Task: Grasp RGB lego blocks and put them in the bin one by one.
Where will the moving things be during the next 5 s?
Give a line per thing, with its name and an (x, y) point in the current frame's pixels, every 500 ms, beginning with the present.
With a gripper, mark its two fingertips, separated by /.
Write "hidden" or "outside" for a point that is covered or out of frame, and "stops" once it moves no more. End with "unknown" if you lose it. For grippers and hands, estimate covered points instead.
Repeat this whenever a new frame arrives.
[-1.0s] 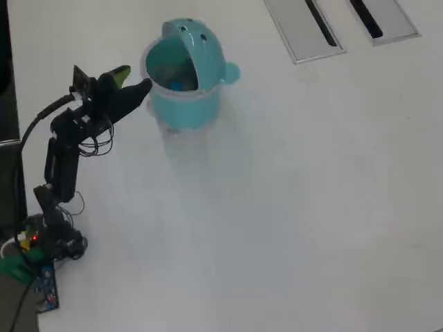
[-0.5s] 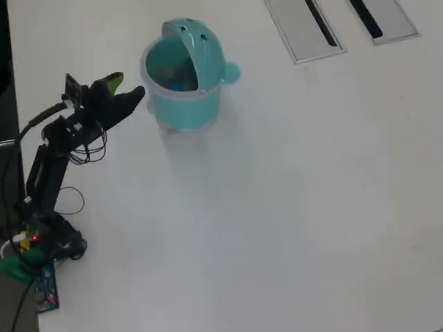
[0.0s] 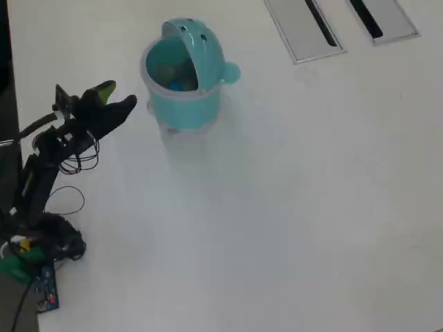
gripper: (121, 80)/(134, 90) (120, 92)/(132, 103) (121, 112)/(133, 124) (135, 128)/(146, 140) (139, 141)/(149, 152) (138, 155)/(148, 166) (138, 176)/(145, 187) (137, 182)/(144, 195) (137, 182)/(142, 200) (139, 192)/(138, 208) (139, 202)/(133, 215)

